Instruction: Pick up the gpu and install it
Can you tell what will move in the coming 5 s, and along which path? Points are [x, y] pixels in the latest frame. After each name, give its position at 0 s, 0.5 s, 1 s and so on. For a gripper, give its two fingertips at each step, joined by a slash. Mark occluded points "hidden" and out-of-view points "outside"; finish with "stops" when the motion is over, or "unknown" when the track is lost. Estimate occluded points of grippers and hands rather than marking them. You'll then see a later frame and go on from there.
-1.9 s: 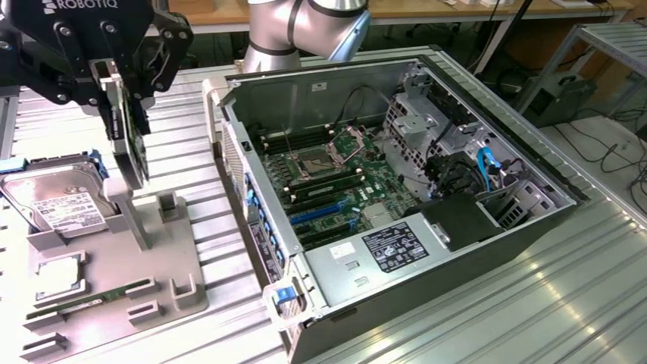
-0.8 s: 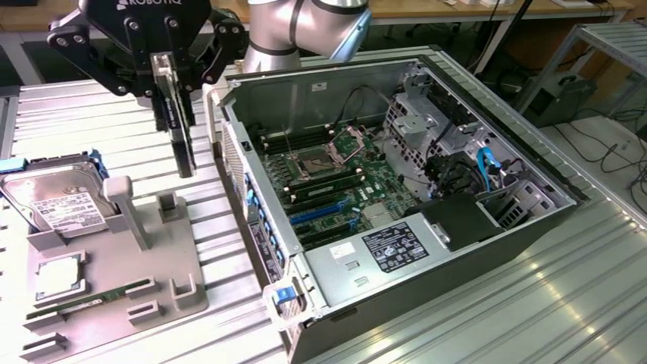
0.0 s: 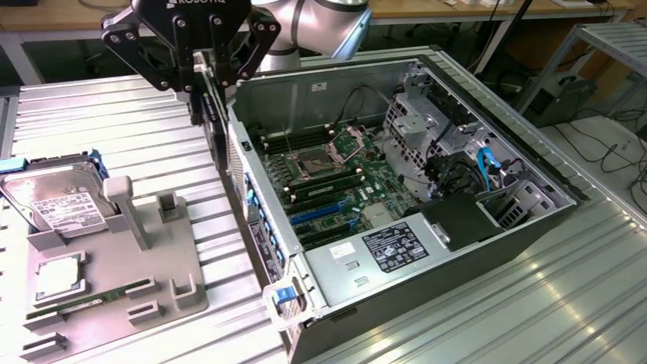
graphics card with fan: [212, 112] [219, 111] [225, 110] [231, 108] [238, 107] [245, 106] [251, 105] [257, 104] [263, 103] [269, 102] [275, 102]
gripper: [219, 116]/[200, 119] [227, 115]/[209, 118] [233, 114]/[215, 117] [238, 113]/[220, 116] [243, 112]/[225, 115] [249, 111]/[231, 114] [254, 110]/[236, 113] [259, 109]/[242, 112] [265, 108]/[248, 111] [270, 107]/[253, 110] [277, 106]/[260, 109]

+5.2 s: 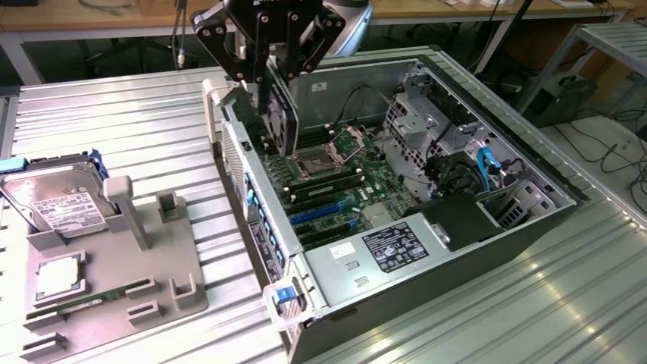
graphics card with fan: [277, 101] [283, 100] [289, 99] [295, 98] [302, 97] [309, 96] [314, 95] [319, 94] [327, 93] [332, 91] [337, 90]
gripper: [279, 106]/[262, 109] [284, 105]/[268, 108] [290, 104]/[274, 107] [296, 103]/[280, 106] [301, 103]/[285, 105] [307, 102]/[291, 104] [312, 101]/[297, 103] [317, 100]/[302, 102] [324, 99]/[310, 101] [330, 98]/[315, 100] [335, 97]/[321, 99]

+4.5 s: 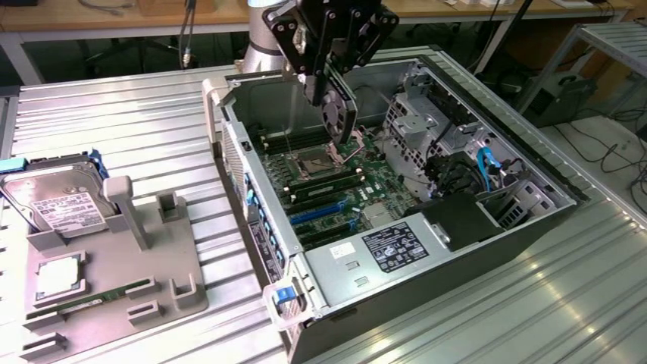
graphics card with fan: [332, 91] [337, 90] [343, 89] [349, 88] [356, 87] [362, 86] [368, 85] [375, 84] [383, 82] [390, 81] [393, 80]
gripper: [330, 98]/[315, 100] [335, 97]/[321, 99] [341, 96]/[327, 98] [347, 95]/[333, 97] [353, 94]/[340, 97] [360, 93]/[347, 96] [369, 92]/[356, 94] [378, 91]/[366, 93] [385, 90]/[373, 92] [393, 89]/[380, 91] [402, 87]/[390, 89]

